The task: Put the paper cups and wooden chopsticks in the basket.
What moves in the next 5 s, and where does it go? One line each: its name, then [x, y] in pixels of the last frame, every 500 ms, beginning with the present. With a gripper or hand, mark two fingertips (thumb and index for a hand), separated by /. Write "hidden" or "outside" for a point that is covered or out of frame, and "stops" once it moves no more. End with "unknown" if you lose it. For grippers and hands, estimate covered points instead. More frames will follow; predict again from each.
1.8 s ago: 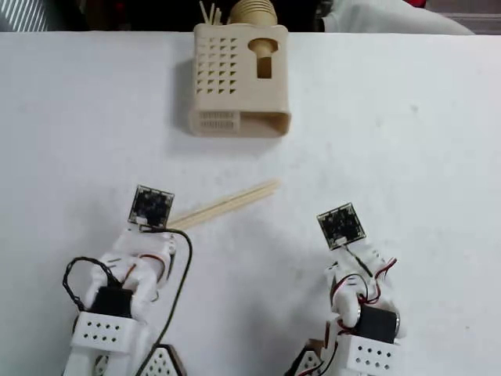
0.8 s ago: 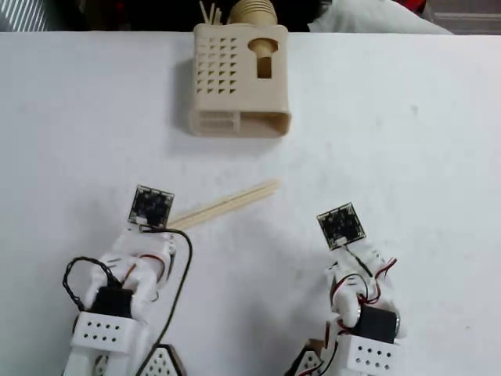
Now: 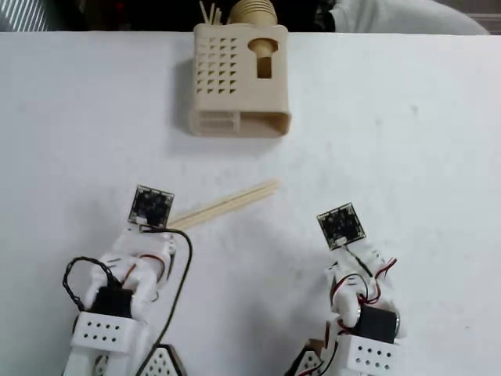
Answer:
beige plastic basket: [240, 80] [240, 80] [240, 80] [240, 80] [240, 80] [240, 80] [240, 80] [239, 80] [237, 78] [235, 84] [234, 105]
stack of brown paper cups: [257, 33] [257, 33] [257, 33] [257, 33] [257, 33] [257, 33] [257, 33] [257, 33] [257, 33] hidden [262, 94]
large bundle of wooden chopsticks: hidden hidden hidden hidden hidden hidden [419, 13] [323, 29] [294, 34] [273, 47] [229, 72]
small bundle of wooden chopsticks: [217, 49] [217, 49] [217, 49] [217, 49] [217, 49] [217, 49] [217, 49] [215, 50] [214, 50] [217, 58] [220, 83]
hand on the left: outside outside outside outside outside outside outside outside [217, 17]/[184, 18] [214, 23]/[188, 22] [211, 47]/[182, 46]
hand on the right: outside outside outside outside outside outside [415, 9]/[401, 47] [301, 10]/[282, 54] [263, 10]/[240, 53] [247, 10]/[227, 53] [204, 16]/[196, 43]

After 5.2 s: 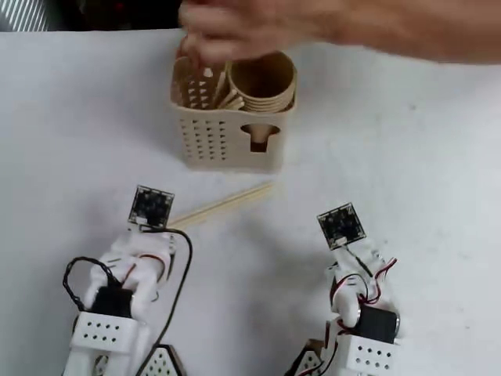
large bundle of wooden chopsticks: [211, 82] [216, 108] [221, 112] stops
hand on the left: [210, 56]/[179, 56] [245, 43]/[199, 52] outside outside outside outside outside outside outside outside outside
hand on the right: [186, 19]/[183, 39] [308, 38]/[307, 64] outside outside outside outside outside outside outside outside outside

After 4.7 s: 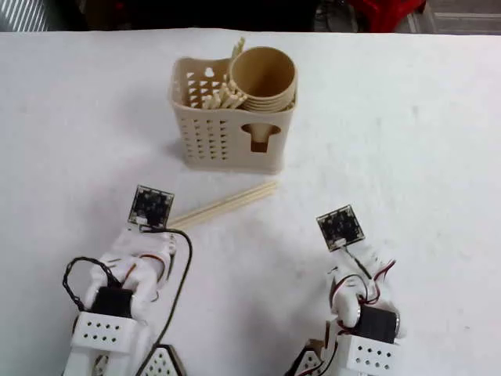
wooden chopstick: [213, 212] [213, 212] [213, 212] [213, 212] [213, 212] [213, 212] [213, 212] [213, 215] [207, 202] [229, 56] [187, 47]
left gripper: [155, 233]/[162, 234] [155, 233]/[162, 234] [145, 225]/[156, 231] [129, 213]/[146, 225] [188, 205]/[196, 225] [202, 214]/[208, 230] [205, 211]/[210, 227] [208, 214]/[211, 221] [201, 201]/[203, 207] [196, 100]/[202, 104] [185, 58]/[193, 59]

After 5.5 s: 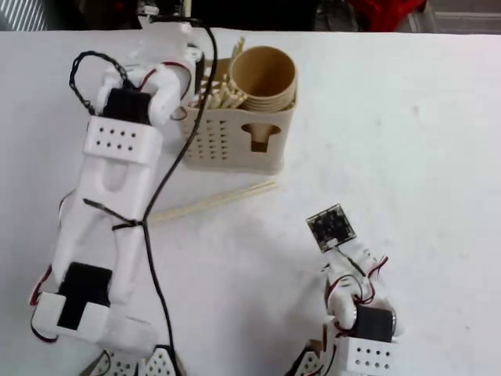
wooden chopstick: [187, 49] [194, 88] stops
wooden chopstick: [210, 205] [210, 205] [210, 205] [210, 205] [210, 205] [210, 205] [211, 209] [215, 202] [221, 189] [219, 157] [206, 99]
wooden chopstick: [208, 201] [208, 201] [208, 201] [208, 201] [208, 201] [208, 201] [209, 205] [213, 199] [219, 186] [218, 155] [204, 99]
left gripper: [183, 58]/[193, 59] [159, 69]/[180, 72] [167, 182]/[180, 197] [170, 189]/[183, 206] [174, 197]/[185, 215] [178, 204]/[188, 223] [183, 213]/[188, 224] [187, 209]/[191, 216] [191, 196]/[194, 204] [192, 165]/[196, 171] [191, 105]/[198, 109]

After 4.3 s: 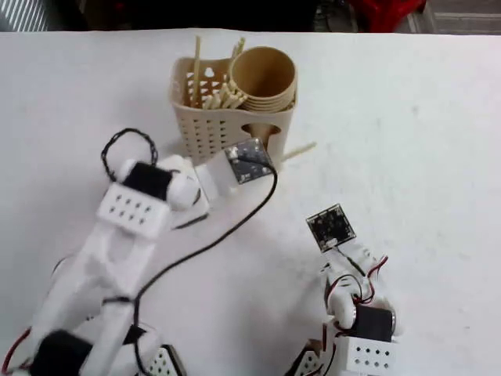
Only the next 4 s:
wooden chopstick: [225, 180] [211, 122] [198, 65] [192, 67] [189, 84] stops
wooden chopstick: [223, 178] [209, 121] [195, 65] [190, 67] [186, 84] stops
left gripper: [193, 189]/[196, 196] [192, 129]/[197, 134] [190, 69]/[199, 71] [188, 67]/[199, 69] [185, 79]/[199, 81] [166, 87]/[181, 89] [141, 106]/[157, 108] [119, 175]/[133, 175] [124, 225]/[135, 225]

